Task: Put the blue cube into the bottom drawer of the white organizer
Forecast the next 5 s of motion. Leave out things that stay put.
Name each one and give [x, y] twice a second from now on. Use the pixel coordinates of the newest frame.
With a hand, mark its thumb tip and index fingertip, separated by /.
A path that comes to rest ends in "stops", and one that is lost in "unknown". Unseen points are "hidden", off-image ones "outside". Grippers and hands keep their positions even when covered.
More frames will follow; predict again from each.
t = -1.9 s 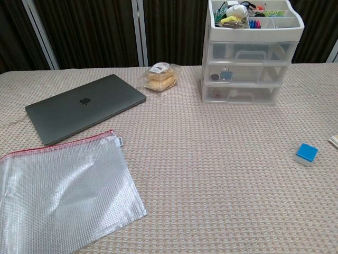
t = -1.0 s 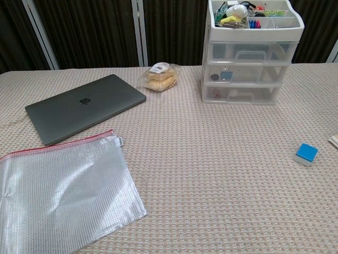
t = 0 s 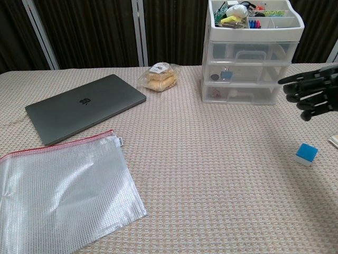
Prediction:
clear plastic drawer: [239, 91] [239, 91] [239, 91] [239, 91] [239, 91] [239, 91] [239, 91] [237, 94] [236, 100] [236, 104] [236, 104]
robot hand: [286, 89]/[279, 83] [252, 89]/[249, 95] [239, 95]/[238, 101] [236, 96]/[234, 101] [234, 94]/[232, 99] [234, 91]/[231, 96] [233, 91]/[229, 97] [231, 95]/[226, 101] [228, 102]/[223, 108] [223, 108]/[218, 113] [213, 107]/[215, 111]

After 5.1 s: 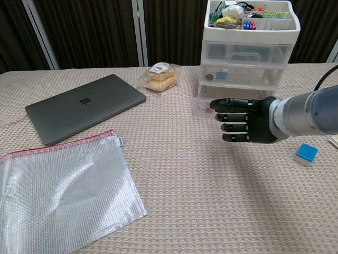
blue and white cube: [306, 155] [306, 155] [306, 155] [306, 155] [306, 155] [306, 155] [306, 155] [307, 155] [304, 150] [288, 121] [273, 101]
robot hand: [211, 106]/[215, 110] [279, 114]/[274, 100] [337, 132]/[325, 102] [326, 157]/[313, 117] [310, 162]/[300, 131] [310, 167]/[300, 138] [311, 168]/[301, 144] [308, 167]/[301, 146] [304, 161]/[298, 141] [288, 131]/[283, 112] [272, 111]/[269, 93]

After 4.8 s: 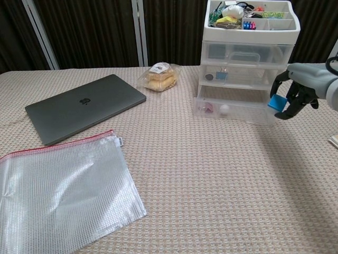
blue and white cube: [277, 105] [267, 96] [267, 96] [262, 105] [259, 111] [259, 111] hidden hidden hidden hidden hidden
robot hand: [275, 115]/[272, 97] [266, 105]/[265, 88] [265, 105]/[265, 89] [266, 105]/[265, 87] [266, 107]/[260, 86] [276, 118]/[252, 89] [268, 127]/[235, 106] [262, 132]/[227, 117] [267, 134]/[232, 119] [273, 138]/[237, 122] [278, 131]/[247, 116]

